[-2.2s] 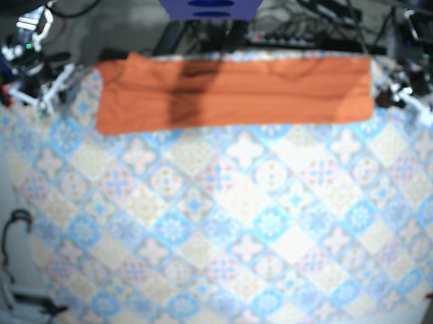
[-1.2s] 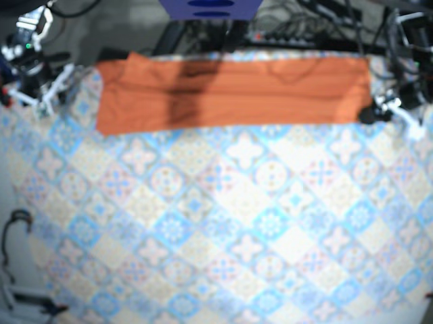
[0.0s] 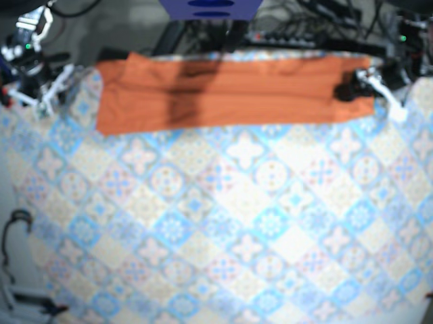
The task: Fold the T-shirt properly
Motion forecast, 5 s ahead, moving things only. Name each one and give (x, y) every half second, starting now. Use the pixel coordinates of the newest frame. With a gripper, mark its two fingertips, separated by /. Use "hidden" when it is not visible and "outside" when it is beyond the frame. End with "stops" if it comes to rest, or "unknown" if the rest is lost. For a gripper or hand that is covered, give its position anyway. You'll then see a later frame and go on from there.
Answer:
orange T-shirt: (233, 94) (233, 94) (233, 94) (233, 92) (233, 92) (230, 92) (216, 95) (198, 97) (188, 98) (183, 98) (179, 98)
robot's left gripper: (351, 83)/(331, 84) (351, 81)/(331, 82) (349, 80)/(333, 80) (339, 72)/(338, 72) (339, 72)/(338, 72) (331, 78)/(330, 78) (308, 95)/(306, 95) (258, 110)/(257, 109) (220, 106)/(219, 104) (197, 107)/(196, 105) (185, 97)/(184, 96)
robot's right gripper: (66, 96)/(52, 101) (66, 96)/(52, 101) (66, 96)/(52, 101) (67, 96)/(53, 101) (67, 96)/(53, 101) (66, 97)/(53, 101) (64, 97)/(50, 102) (47, 98)/(33, 102) (48, 97)/(34, 100) (45, 95)/(31, 98) (47, 94)/(33, 96)

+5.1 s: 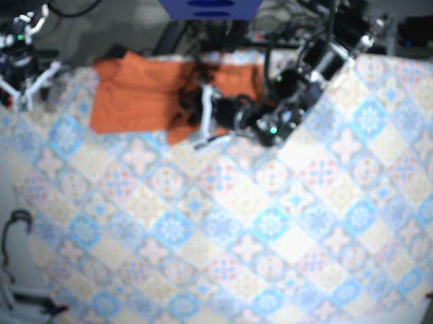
robot's left gripper: (184, 97)/(183, 96) (185, 99)/(182, 94) (187, 111)/(170, 81) (184, 117)/(167, 88) (195, 104)/(178, 77) (189, 105)/(170, 81) (178, 104)/(163, 76) (170, 106)/(154, 80) (163, 114)/(148, 87) (162, 114)/(147, 87) (136, 119)/(121, 90)
robot's right gripper: (49, 92)/(35, 95) (49, 93)/(35, 95) (49, 93)/(35, 95) (49, 93)/(35, 95) (49, 93)/(35, 96) (52, 92)/(38, 94) (50, 91)/(36, 94) (51, 92)/(37, 94) (52, 91)/(38, 93) (56, 90)/(42, 92) (57, 89)/(43, 90)

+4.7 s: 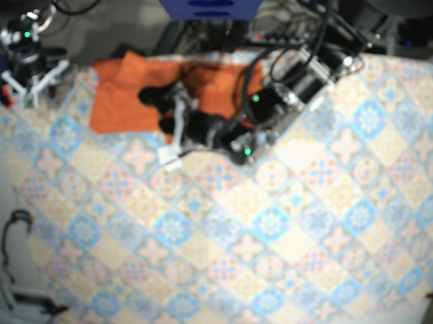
robot's left gripper: (158, 117)/(143, 90) (141, 117)/(124, 91) (154, 142)/(135, 118) (166, 136)/(149, 116) (188, 122)/(170, 104) (177, 113)/(159, 95) (170, 109)/(153, 88) (167, 101)/(152, 77) (183, 131)/(166, 108) (246, 155)/(225, 136) (256, 141)/(235, 123)
robot's right gripper: (57, 89)/(43, 91) (57, 89)/(43, 91) (57, 91)/(43, 92) (57, 92)/(43, 94) (57, 92)/(43, 94) (57, 92)/(43, 93) (63, 93)/(49, 95) (65, 91)/(51, 93) (65, 92)/(51, 93) (78, 91)/(64, 92) (116, 89)/(96, 95)

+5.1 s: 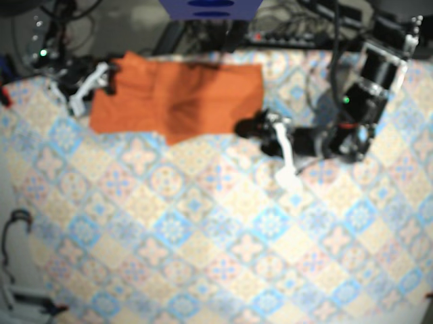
robot's left gripper: (257, 142)/(236, 124) (261, 140)/(240, 122) (261, 139)/(240, 121) (261, 140)/(240, 122) (261, 140)/(240, 122) (262, 129)/(241, 109) (237, 104)/(236, 102) (239, 107)/(237, 105) (244, 113)/(235, 99) (225, 110)/(223, 107) (237, 87)/(235, 85)
robot's right gripper: (119, 83)/(99, 88) (129, 84)/(110, 86) (143, 86)/(126, 89) (140, 84)/(132, 86) (129, 98)/(128, 98) (125, 102)/(124, 102) (128, 102)/(126, 103) (127, 106)/(126, 107) stops

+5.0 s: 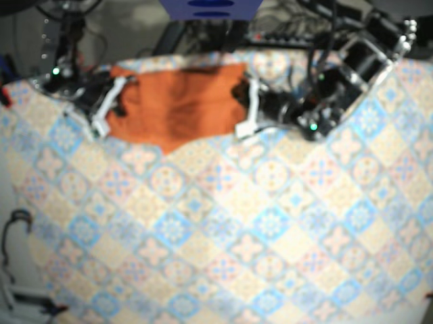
orange T-shirt: (177, 105) (184, 105) (194, 105) (203, 104) (207, 103) stops
robot's right gripper: (127, 106)/(126, 106) (146, 100)/(144, 101) (186, 107)/(184, 108) (200, 104)/(198, 106) (217, 92)/(216, 93) (218, 98)/(217, 100) (217, 97)/(216, 99) (225, 88)/(217, 101) (239, 83)/(231, 102) (232, 103)/(223, 123) (171, 145)/(164, 152)

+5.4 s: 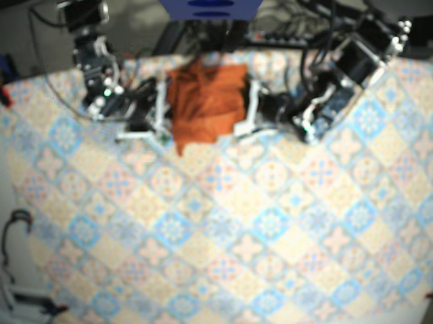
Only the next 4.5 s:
orange T-shirt: (208, 103) (208, 102) (208, 102) (208, 102) (208, 102) (208, 102) (208, 102) (209, 103) (224, 109) (237, 115)
robot's left gripper: (242, 93)/(241, 91) (243, 92)/(242, 90) (242, 92)/(241, 91) (242, 92)/(241, 91) (242, 92)/(241, 91) (243, 93)/(241, 91) (243, 94)/(241, 92) (243, 94)/(241, 92) (305, 132)/(304, 130) (306, 133)/(304, 131)
robot's right gripper: (171, 111)/(164, 119) (195, 99)/(189, 108) (222, 84)/(217, 93) (226, 82)/(221, 92) (202, 106)/(196, 116) (163, 119)/(155, 128) (183, 111)/(183, 112) (209, 104)/(208, 106) (227, 96)/(226, 98) (232, 95)/(231, 97)

